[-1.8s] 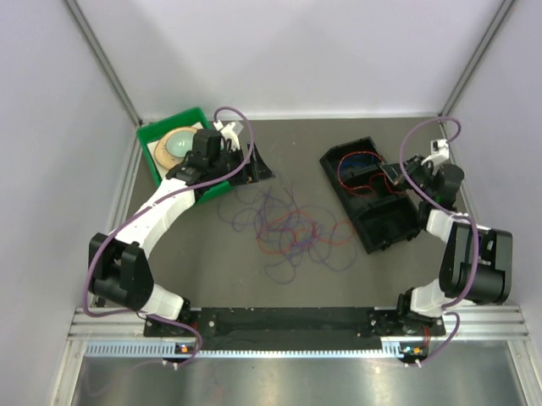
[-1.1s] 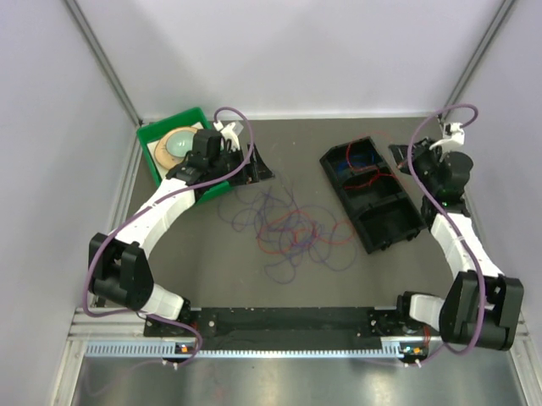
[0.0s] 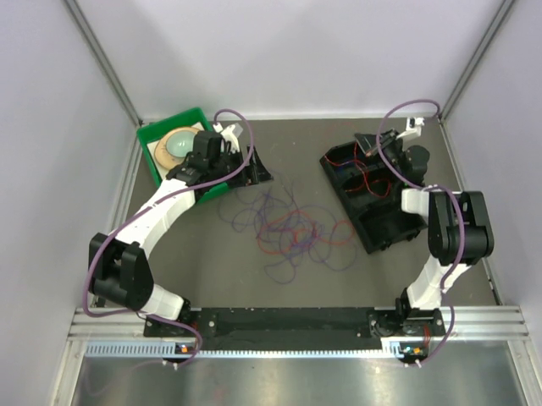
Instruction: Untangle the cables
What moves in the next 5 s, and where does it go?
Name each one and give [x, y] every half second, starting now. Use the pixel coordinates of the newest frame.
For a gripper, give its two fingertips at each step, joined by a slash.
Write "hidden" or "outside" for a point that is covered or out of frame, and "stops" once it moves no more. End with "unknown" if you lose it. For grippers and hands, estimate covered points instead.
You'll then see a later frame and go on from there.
red cable: [357, 172] [357, 169] [356, 172] [358, 172] [362, 173] [367, 177] [370, 181] stops
robot's left gripper: [254, 181]/[272, 178] [261, 186]/[279, 183] [305, 170]/[325, 172] [326, 154]/[343, 156] [342, 156]/[342, 156] [357, 188]/[357, 188] [368, 191]/[368, 191] [361, 193]/[367, 193] [358, 195]/[367, 196] [349, 187]/[365, 191] [344, 172]/[366, 186]
robot's right gripper: [355, 133]/[355, 133] [356, 146]/[357, 146] [370, 157]/[370, 157] [375, 160]/[376, 161] [380, 161]/[380, 161] [386, 174]/[387, 174] [389, 181]/[389, 181] [385, 176]/[391, 178] [389, 175]/[390, 175] stops

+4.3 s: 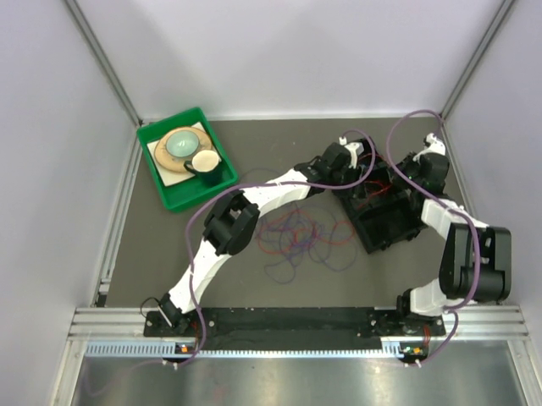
robot's left gripper: [355, 195]/[366, 197] [347, 171]/[369, 180] [348, 171]/[369, 184] [361, 166]/[374, 172] [365, 177]/[369, 178] [367, 184]/[367, 184] [351, 189]/[364, 195] [369, 185]/[383, 197] [371, 197]/[371, 197] [367, 185]/[367, 185] [366, 196]/[366, 196]
robot's right gripper: [389, 169]/[389, 169] [388, 173]/[388, 173] [391, 175]/[391, 175] [393, 183]/[393, 183] [395, 185]/[395, 185] [396, 189]/[396, 189] [395, 186]/[395, 186] [393, 186]/[394, 186] [393, 187]/[393, 187] [391, 182]/[393, 183] [388, 177]/[396, 181]

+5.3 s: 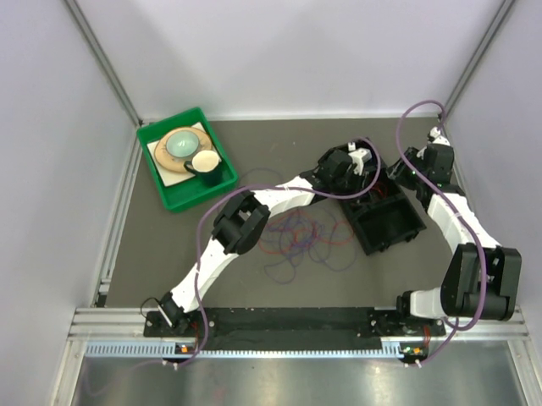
red cable: [300, 233] [300, 233] [300, 233] [300, 233] [300, 233] [298, 232] [294, 229] [289, 226] [289, 226] [289, 226] [285, 216]
purple cable bundle: [286, 227] [286, 227] [286, 227] [286, 227] [286, 227] [281, 224] [268, 217] [254, 210] stops
robot's left gripper: [366, 199]/[371, 201] [361, 197]/[370, 201] [359, 187]/[374, 194] [324, 195]/[342, 202] [309, 220]/[327, 233] [312, 225]/[312, 225] [256, 189]/[256, 189] [233, 189]/[233, 189] stops
robot's right gripper: [388, 170]/[396, 174] [389, 167]/[397, 172] [390, 166]/[399, 170] [382, 169]/[392, 173] [370, 203]/[382, 205] [368, 204]/[381, 207] [332, 221]/[344, 219] [310, 229]/[322, 225] [297, 221]/[306, 216] [296, 229]/[304, 221] [298, 213]/[298, 213]

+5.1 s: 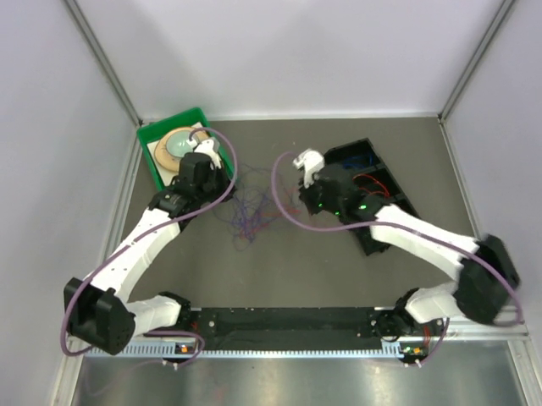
red cable: [284, 212] [312, 163] [332, 93] [327, 134] [369, 104] [369, 128] [383, 139] [382, 149] [381, 158] [389, 153] [395, 151]
purple cable bundle: [253, 210] [261, 216] stops
robot's left gripper: [235, 189]/[235, 189] [246, 217]/[246, 217] [246, 218]/[264, 215] [240, 187]/[263, 186] [234, 191]/[258, 190] [232, 191]/[256, 189] [236, 193]/[260, 192] [317, 181]/[336, 182] [337, 181]/[355, 182] [334, 183]/[354, 185] [339, 184]/[356, 185]
robot's right gripper: [300, 196]/[300, 195] [318, 97]/[319, 97] [357, 25]/[357, 24] [355, 57]/[356, 57] [381, 56]/[382, 56] [394, 64]/[395, 64] [409, 77]/[409, 77] [402, 105]/[403, 105] [402, 116]/[402, 116] [413, 109]/[413, 109] [421, 103]/[422, 103]

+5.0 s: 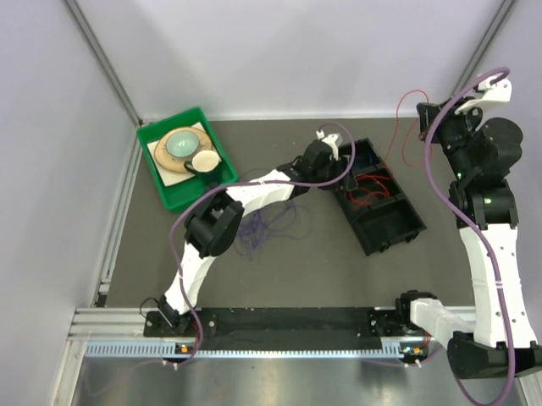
red cable: [395, 151] [382, 163] [371, 173] [366, 178] [366, 182] [366, 183] [366, 182] [366, 182] [365, 186] [365, 192] [364, 193]
robot's left gripper: [339, 185]/[356, 185] [338, 189]/[354, 189] [327, 186]/[343, 186] [326, 189]/[342, 189] [328, 188]/[344, 189] [328, 187]/[344, 188] [329, 186]/[345, 187] [323, 189]/[340, 190] [319, 189]/[336, 189] [318, 189]/[334, 189] [315, 191]/[332, 191]
robot's right gripper: [421, 103]/[422, 103] [402, 117]/[402, 117] [380, 141]/[381, 141] [379, 156]/[380, 156] [388, 171]/[388, 171] [383, 181]/[391, 183] [384, 167]/[397, 171] [358, 153]/[370, 156] [365, 161]/[365, 161] [373, 178]/[373, 178] [369, 192]/[370, 192]

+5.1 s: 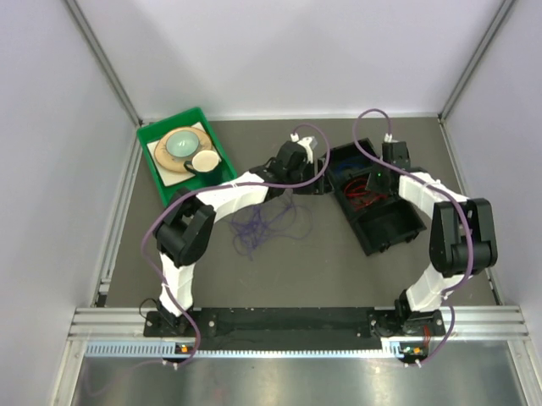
purple cable bundle: [262, 219] [262, 219] [262, 219] [264, 219] [276, 219] [293, 223] [292, 225] [290, 225] [288, 219] [295, 201] [318, 178]
robot's left gripper: [315, 189]/[332, 190] [312, 183]/[330, 184] [265, 190]/[290, 190] [234, 223]/[262, 221] [267, 222]/[267, 222] [281, 227]/[307, 229] [244, 186]/[271, 182] [222, 190]/[250, 184] [205, 189]/[233, 180] [207, 193]/[233, 183] [233, 195]/[255, 188]
robot's right gripper: [367, 188]/[371, 189] [368, 174]/[382, 178] [358, 161]/[381, 163] [336, 177]/[359, 177] [339, 179]/[363, 179] [338, 181]/[361, 181] [298, 214]/[323, 205] [280, 231]/[303, 219] [288, 224]/[288, 224] [294, 156]/[295, 156] [333, 118]/[334, 118]

